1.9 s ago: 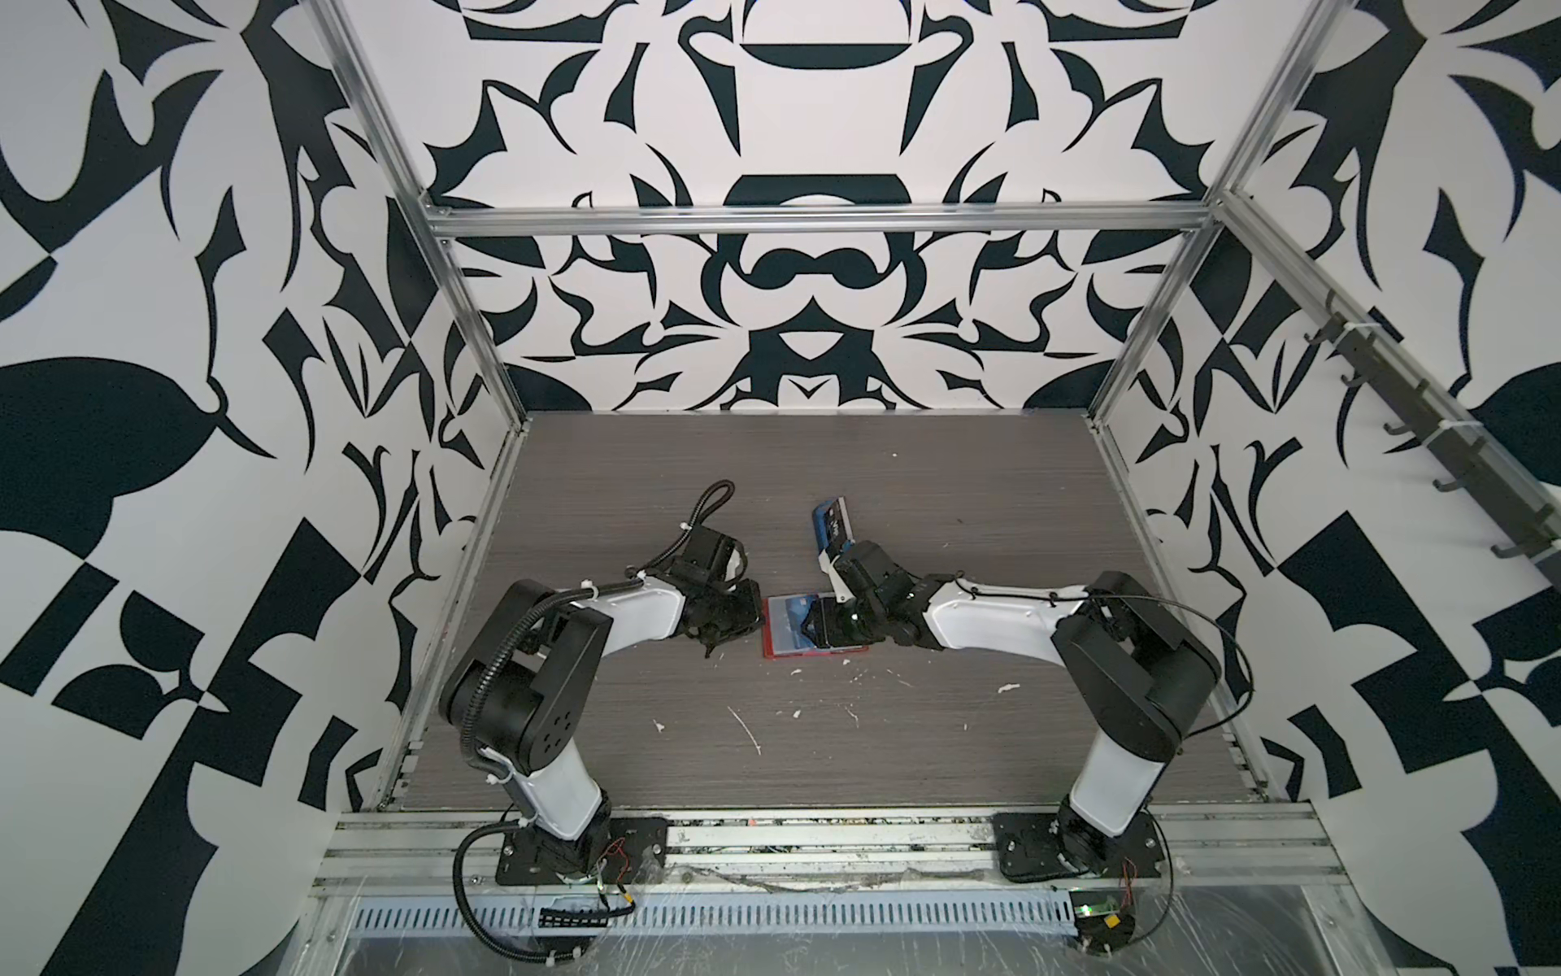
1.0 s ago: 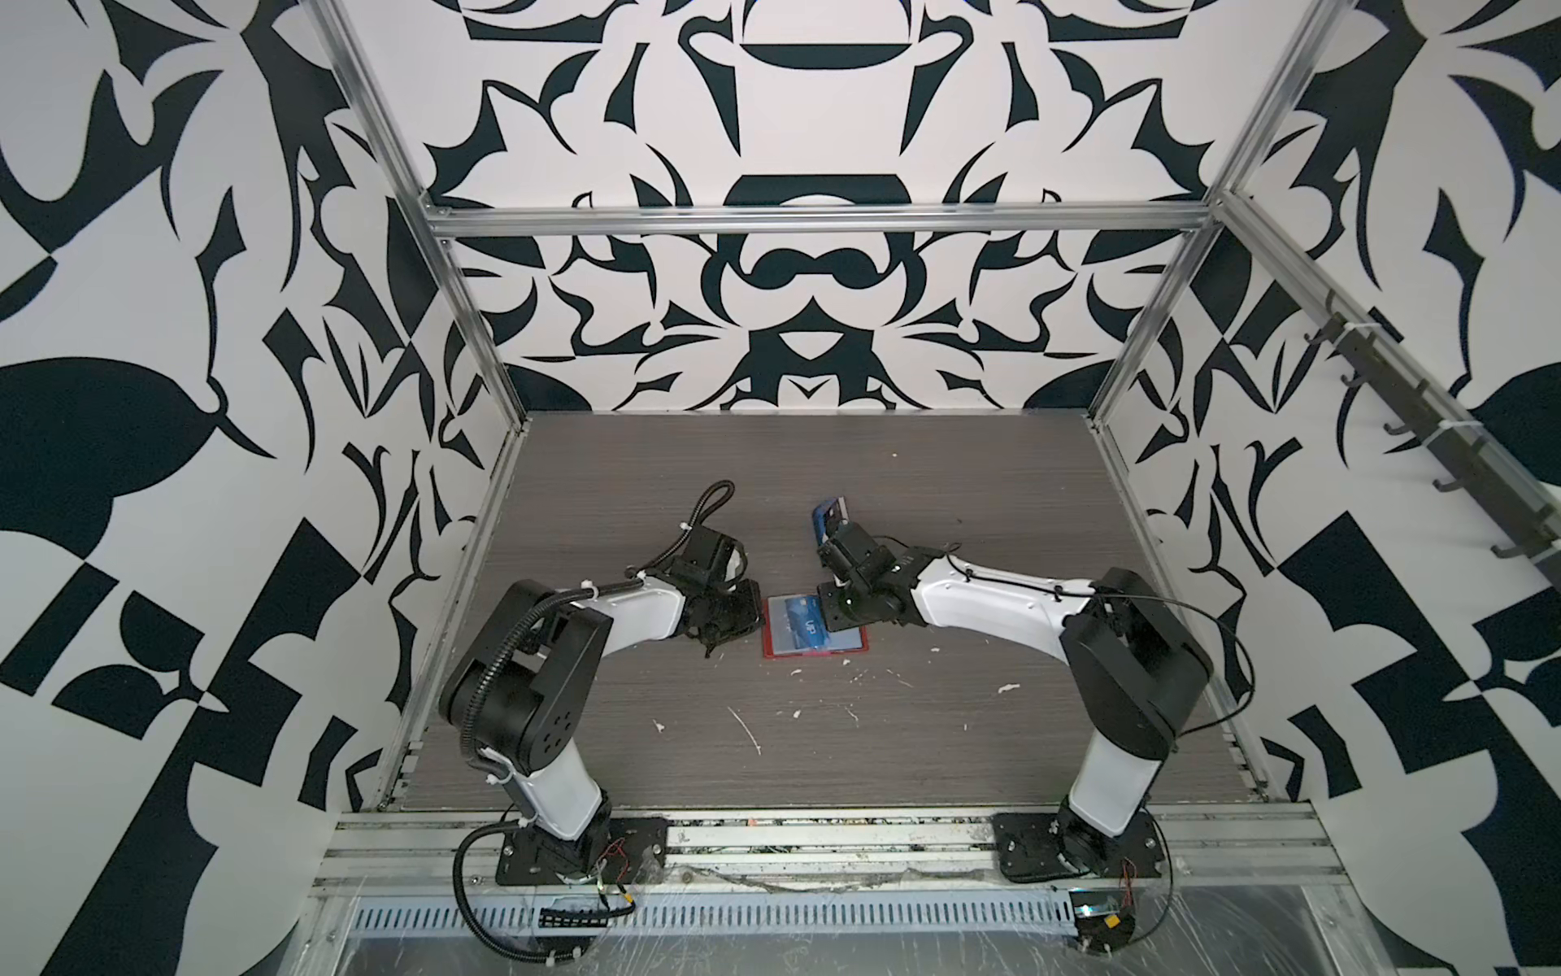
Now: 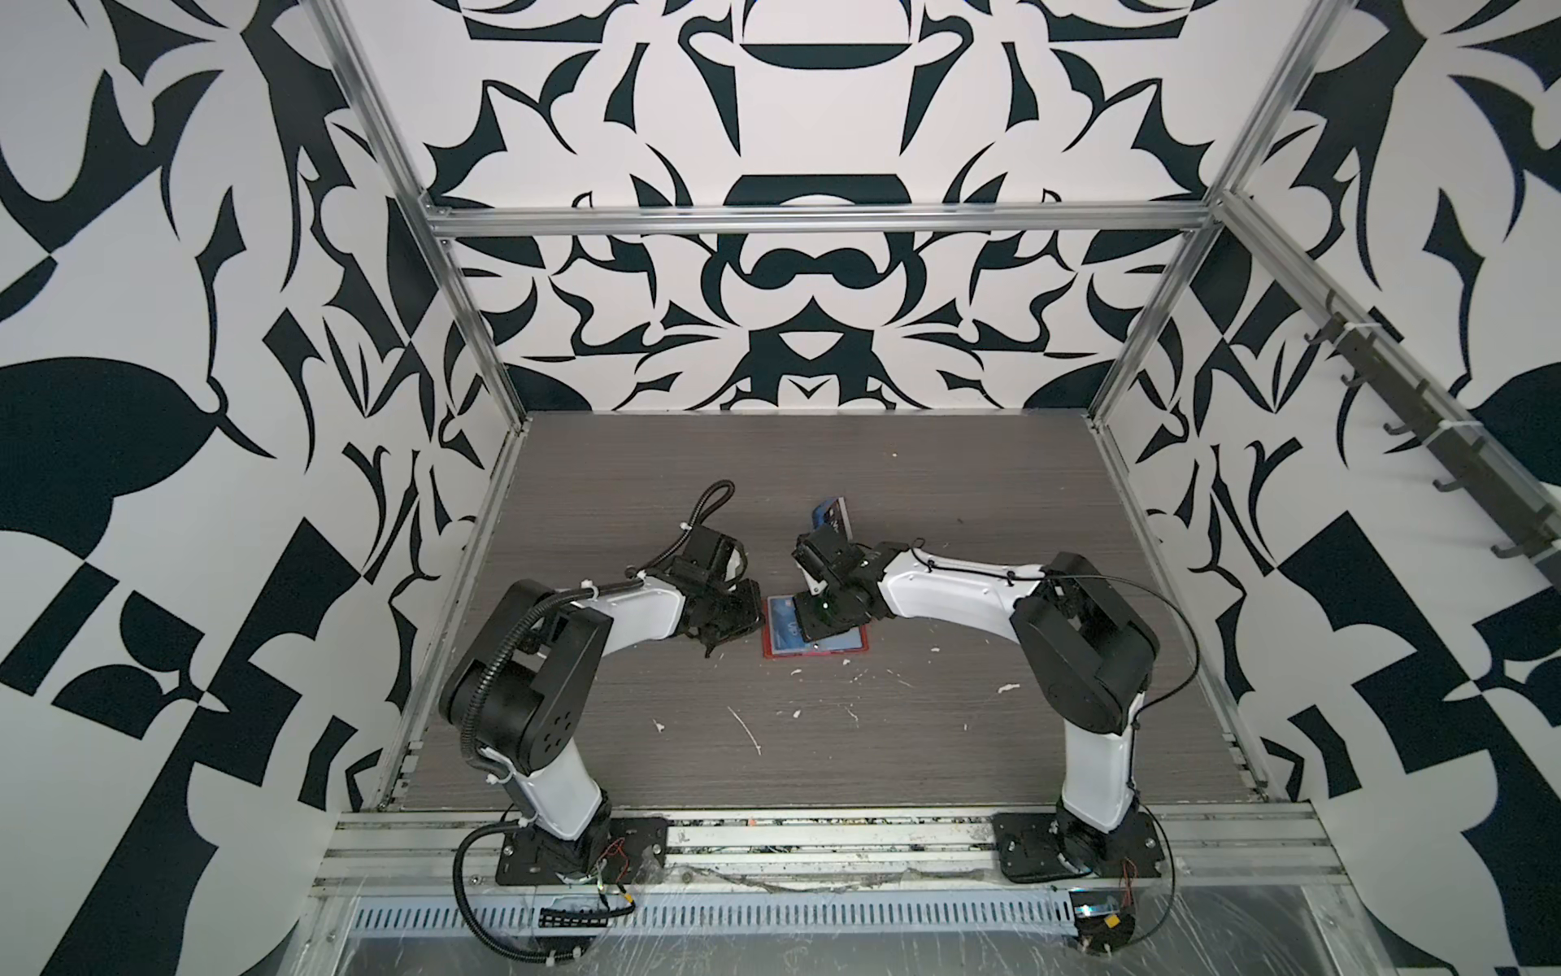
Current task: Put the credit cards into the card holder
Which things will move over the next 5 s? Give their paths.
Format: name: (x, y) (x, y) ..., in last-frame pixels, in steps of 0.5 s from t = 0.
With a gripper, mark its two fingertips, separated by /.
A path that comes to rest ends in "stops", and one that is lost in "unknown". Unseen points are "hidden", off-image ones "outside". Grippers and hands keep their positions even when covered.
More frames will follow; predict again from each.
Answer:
left gripper: (761, 627)/(763, 620) (765, 625)/(768, 618) (795, 611)/(801, 602) (816, 617)/(823, 608) (821, 617)/(829, 608) (824, 616)/(831, 607) (822, 612)/(829, 604) (817, 609)/(824, 601) (800, 606)/(808, 596) (785, 612)/(793, 603) (787, 618)/(795, 608)
right gripper: (798, 620)/(805, 637) (809, 622)/(816, 639) (836, 624)/(842, 639) (844, 625)/(849, 639) (844, 625)/(849, 639) (847, 625)/(851, 639) (851, 626)/(854, 641) (842, 627)/(846, 642) (827, 623)/(832, 637) (807, 627)/(817, 642) (826, 610)/(833, 627)

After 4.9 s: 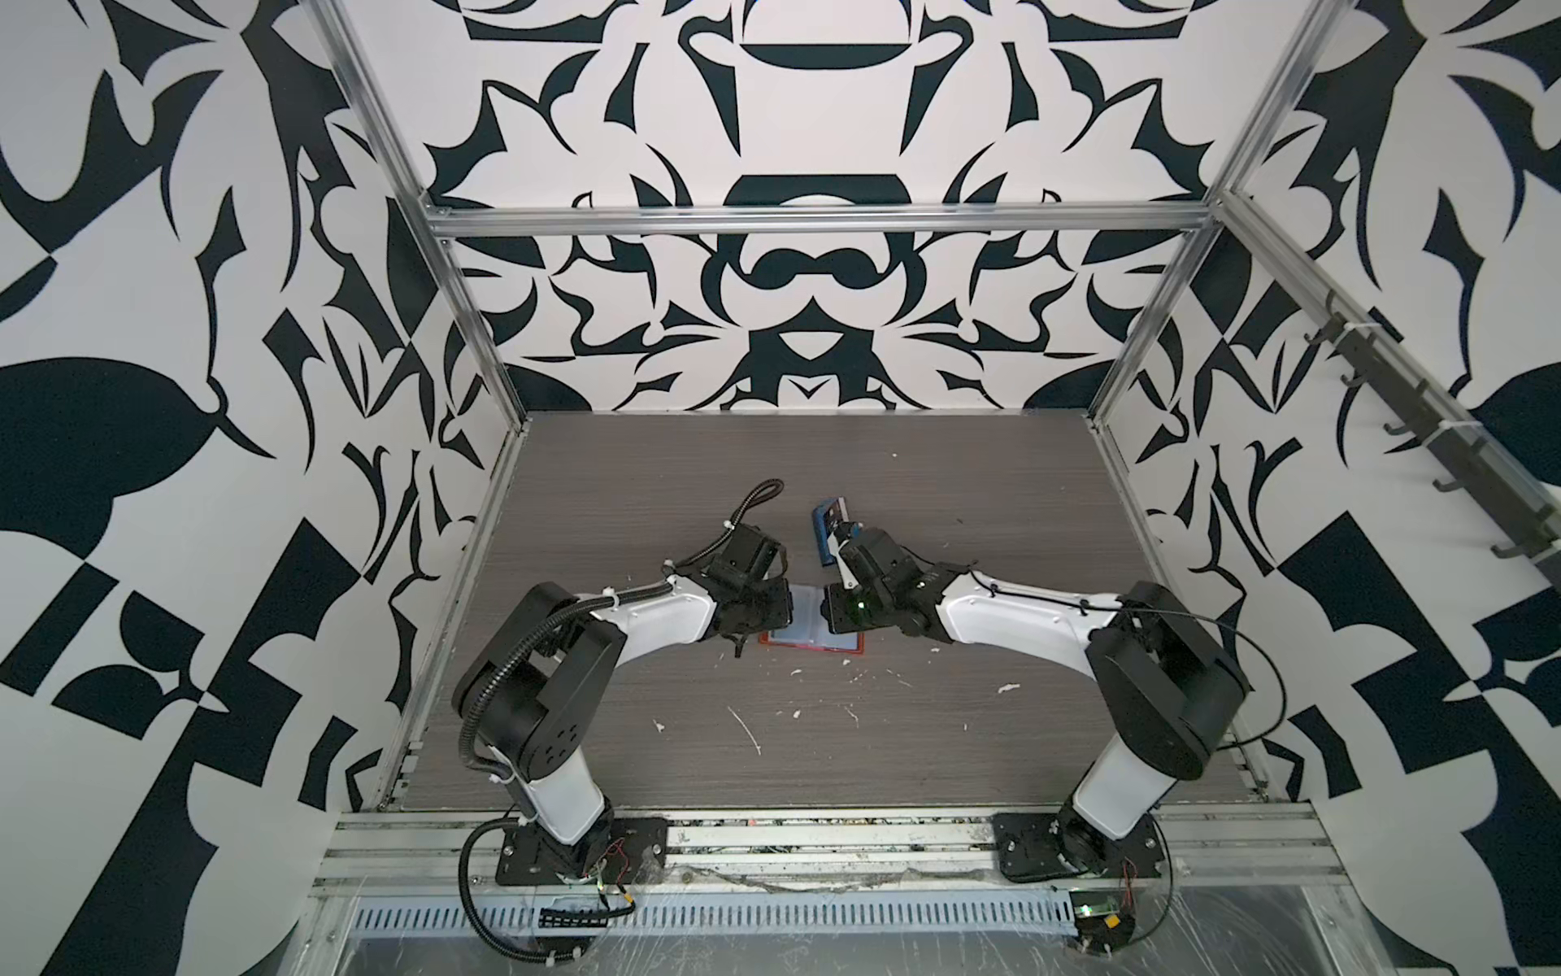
left gripper: (785, 622)/(793, 612) (799, 589)/(806, 579) (807, 547)/(812, 537) (810, 531)/(815, 522) stops
right gripper: (822, 612)/(829, 630) (846, 588)/(851, 603) (843, 537)/(849, 554) (837, 515)/(845, 532) (834, 515)/(842, 530) stops

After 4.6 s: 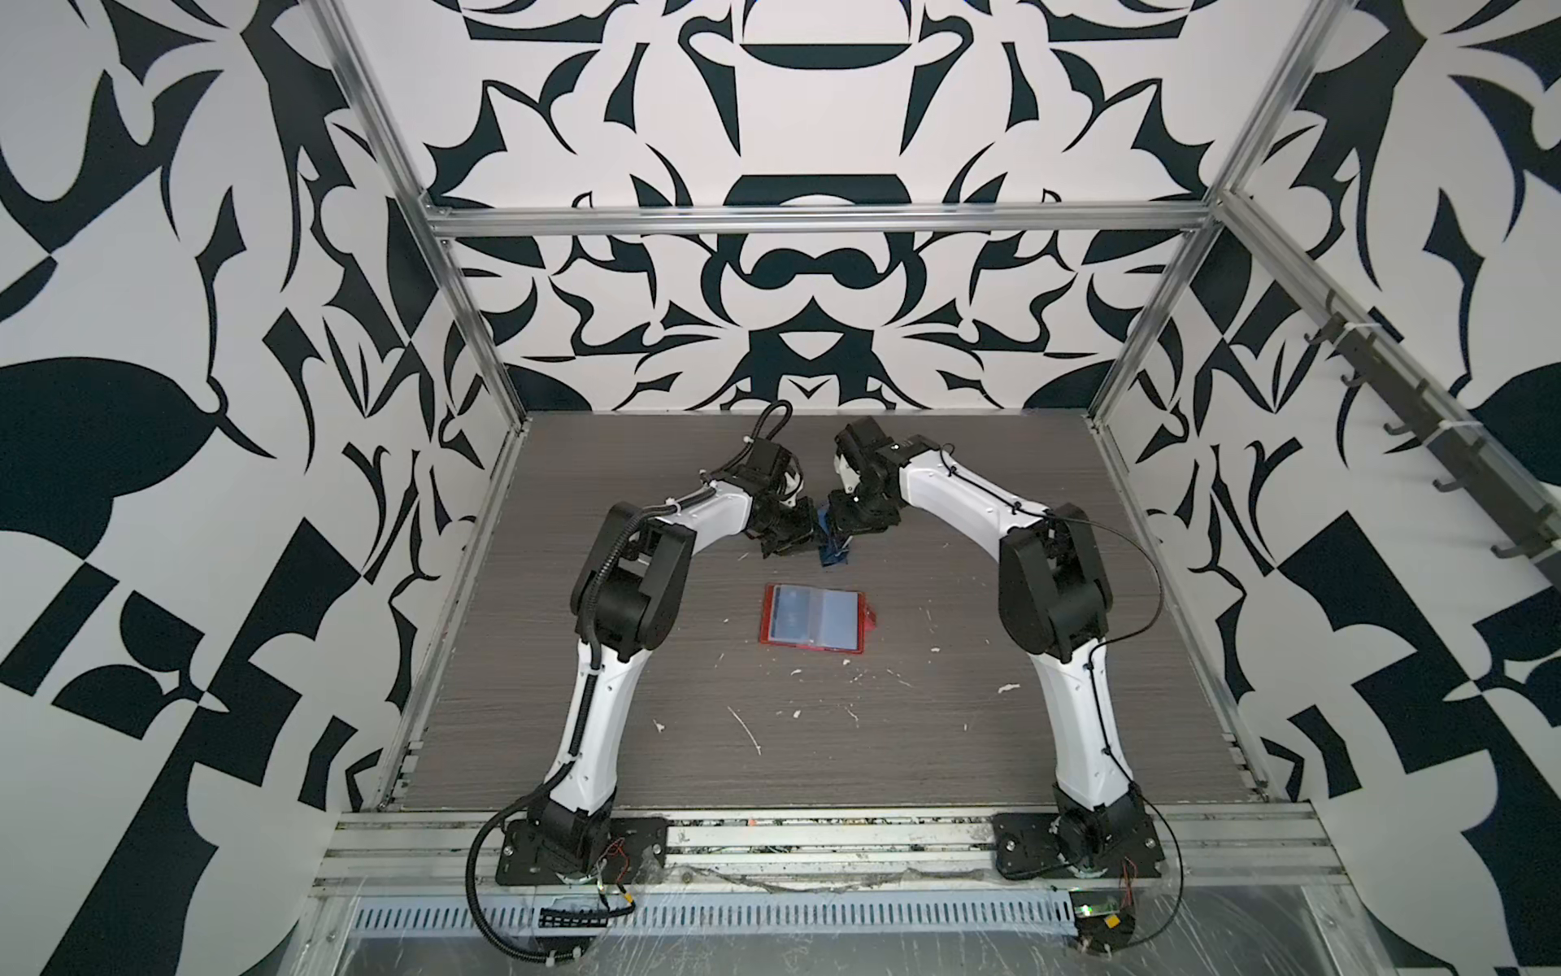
black credit card: (834, 525) (834, 519) (836, 512) (839, 508) (855, 519) (868, 556) (851, 608) (847, 610) stops
left gripper: (820, 539)/(824, 529) (820, 539)/(824, 529) (820, 539)/(824, 529) (820, 539)/(824, 529) (816, 534)/(821, 525) (800, 554)/(805, 544) (761, 612)/(766, 603) (764, 615)/(769, 607) (766, 617)/(771, 610) (764, 626)/(769, 619) (768, 632)/(773, 625)
right gripper: (832, 520)/(837, 525) (834, 516)/(838, 521) (836, 510)/(841, 515) (839, 505)/(844, 510) (858, 518)/(861, 524) (873, 556)/(876, 564) (859, 608)/(861, 615) (854, 610)/(857, 618) stops

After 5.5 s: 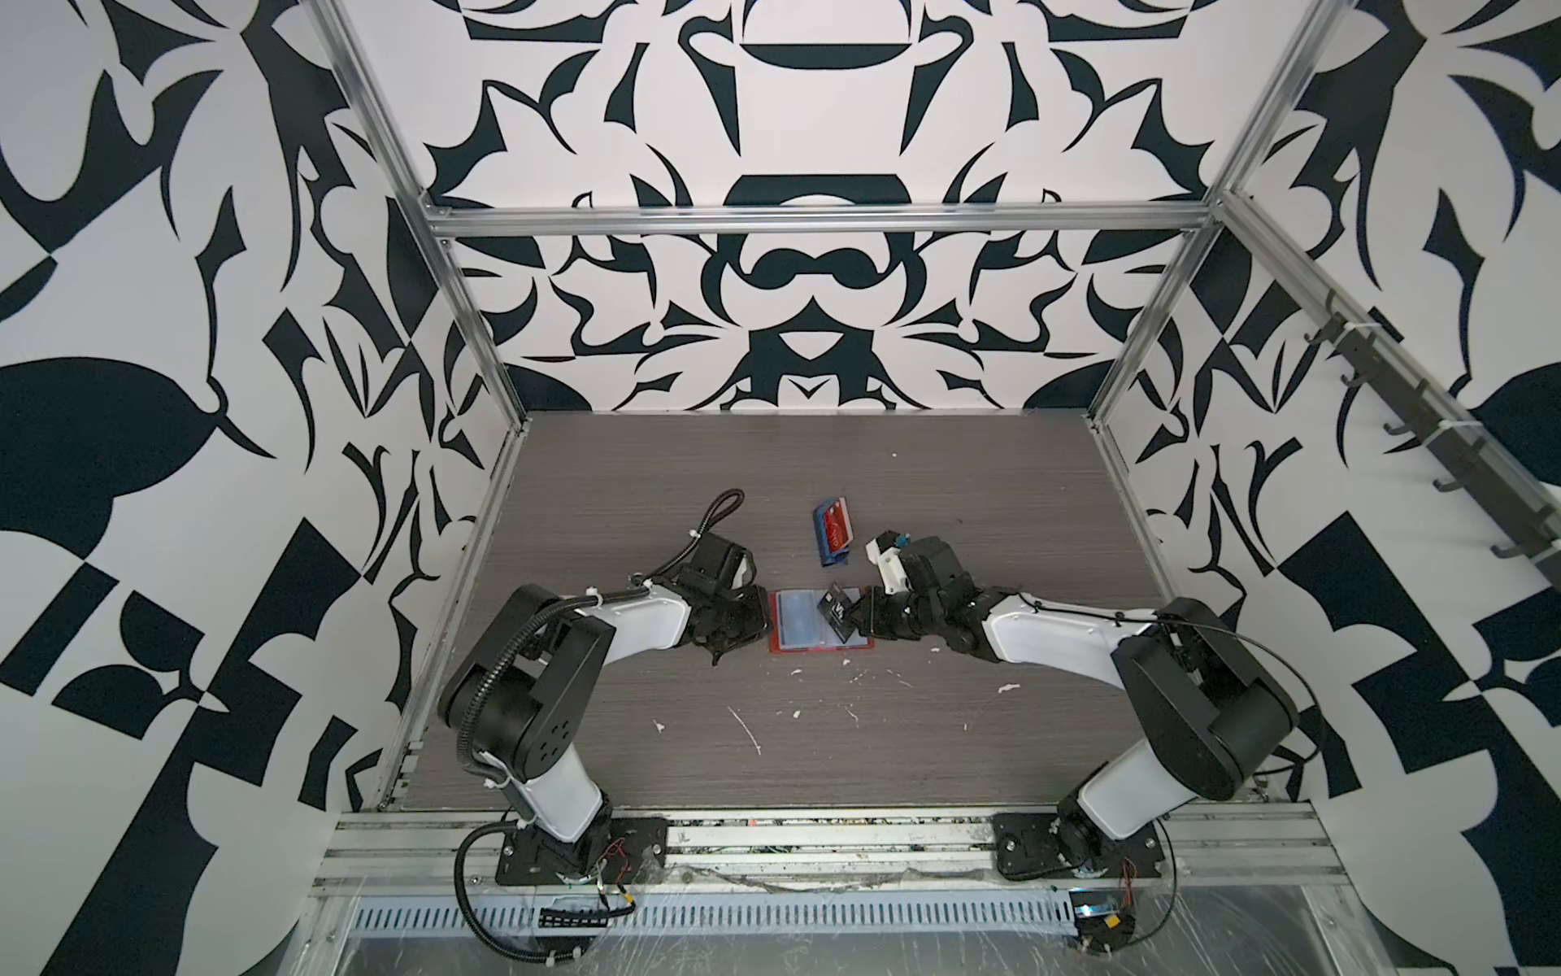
right gripper: (846, 612)/(849, 620) (842, 612)/(844, 620) (837, 614)/(840, 621) (834, 615)/(836, 622) (832, 614)/(834, 622) (831, 612)/(834, 620) (828, 612)/(831, 620) (822, 615)/(826, 624) (815, 618)/(821, 632) (820, 621)/(827, 636) (841, 614)/(848, 631)

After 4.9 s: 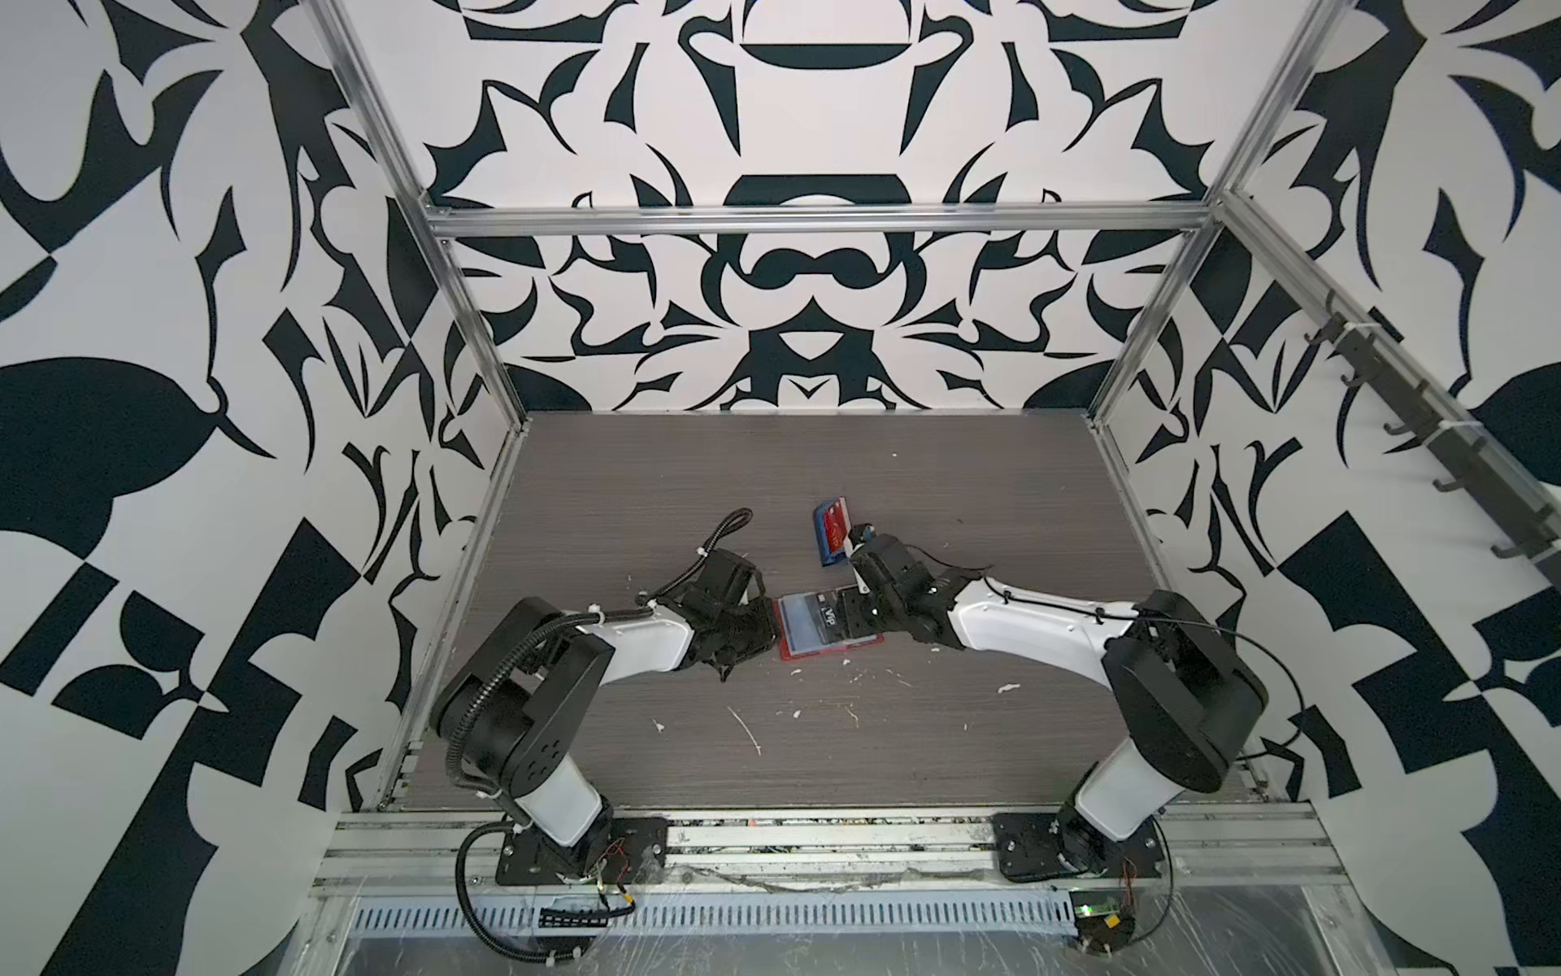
black credit card: (829, 617) (829, 617) (817, 620) (805, 623) (797, 628) (792, 630) (794, 624) (801, 620) stops
left gripper: (776, 642)/(780, 634) (776, 642)/(780, 634) (776, 642)/(780, 634) (776, 642)/(780, 634) (773, 642)/(778, 633) (768, 640)/(773, 630) (771, 632)/(776, 622) (783, 622)/(788, 612) (798, 619)/(803, 609) stops

